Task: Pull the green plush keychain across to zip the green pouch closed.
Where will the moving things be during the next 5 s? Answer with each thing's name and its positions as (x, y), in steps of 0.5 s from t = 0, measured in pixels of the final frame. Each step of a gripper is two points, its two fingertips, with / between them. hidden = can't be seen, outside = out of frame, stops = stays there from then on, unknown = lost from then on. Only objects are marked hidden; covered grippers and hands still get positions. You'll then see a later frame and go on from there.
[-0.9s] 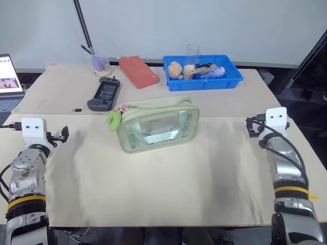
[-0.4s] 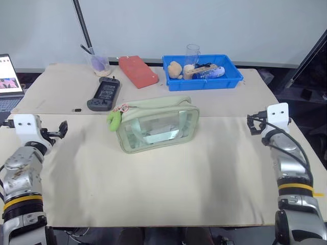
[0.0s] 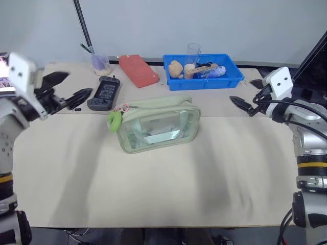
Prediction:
green pouch with clear window: (157, 124) (158, 124) (160, 123) (155, 125) (150, 127) stops
green plush keychain: (115, 119) (115, 119) (116, 118) (110, 117) (105, 116) (104, 116) (104, 116) (104, 116) (101, 115) (122, 106) (131, 107)
left gripper: (93, 89)/(70, 73) (162, 123)/(158, 96) (159, 119)/(156, 113) (153, 122)/(151, 115) (146, 126)/(147, 117) (150, 131)/(151, 107) (152, 130)/(150, 98) (102, 128)/(86, 109) (100, 122)/(97, 116) (119, 111)/(118, 107) (125, 119)/(114, 101)
right gripper: (229, 97)/(249, 82) (198, 105)/(212, 80) (197, 102)/(213, 78) (194, 111)/(207, 87) (192, 120)/(202, 96) (188, 124)/(194, 110) (182, 126)/(185, 122) stops

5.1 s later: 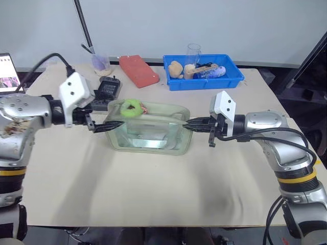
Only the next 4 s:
green pouch with clear window: (148, 127) (148, 127) (150, 127) (154, 127) (155, 127) (154, 126) (152, 125) stops
green plush keychain: (132, 108) (132, 108) (134, 105) (138, 108) (139, 109) (172, 103) (212, 97) (195, 133) (195, 133)
left gripper: (125, 122)/(112, 100) (115, 127)/(108, 113) (113, 122)/(112, 119) (117, 126)/(115, 123) (118, 128)/(116, 125) (116, 126)/(115, 123) (114, 124)/(113, 121) (113, 122)/(112, 120) (107, 124)/(96, 107)
right gripper: (182, 126)/(185, 122) (182, 125)/(185, 121) (188, 127)/(192, 114) (140, 121)/(145, 93) (132, 118)/(134, 103) (165, 107)/(168, 100) (208, 95)/(211, 92) (190, 134)/(191, 130) (206, 116)/(215, 103)

